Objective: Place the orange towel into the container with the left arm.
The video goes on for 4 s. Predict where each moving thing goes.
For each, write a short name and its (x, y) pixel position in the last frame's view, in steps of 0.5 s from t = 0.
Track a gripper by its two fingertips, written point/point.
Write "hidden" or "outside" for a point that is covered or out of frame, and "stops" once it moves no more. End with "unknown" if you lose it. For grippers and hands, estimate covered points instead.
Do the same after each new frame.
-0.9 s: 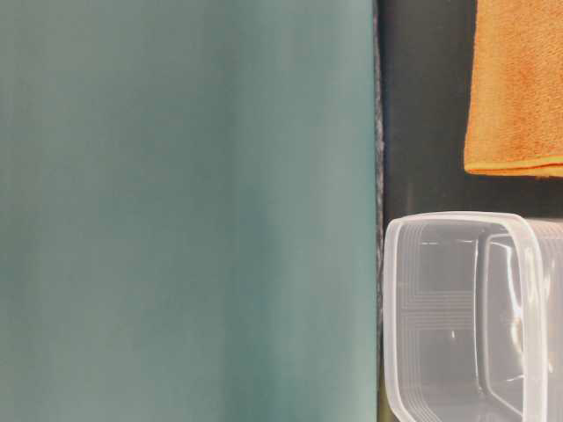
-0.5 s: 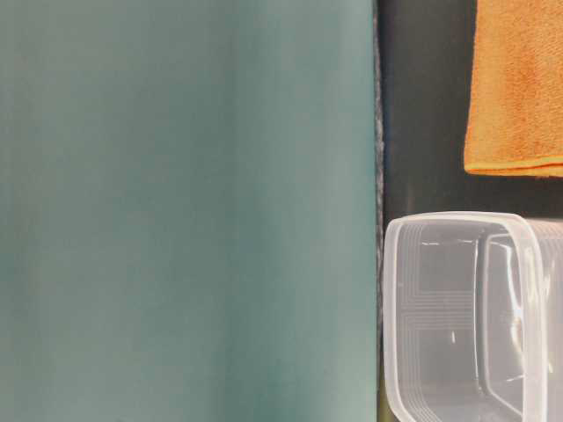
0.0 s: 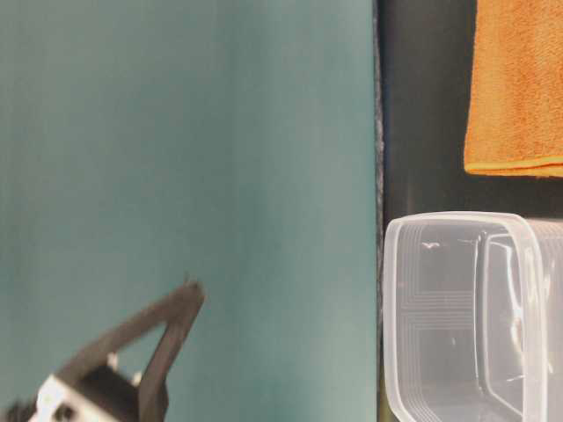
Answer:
orange towel: (518, 89) (518, 89) (518, 89) (518, 89) (525, 92) (392, 148) (397, 203) (445, 255) (494, 307)
black and white robot gripper: (200, 288)/(191, 283) (276, 156)/(269, 150) (454, 89)/(452, 79) (561, 50)/(561, 36) (554, 54)/(550, 48) (374, 146)/(369, 143) (344, 208)/(330, 199) (361, 257)/(337, 242) (379, 306)/(344, 284)

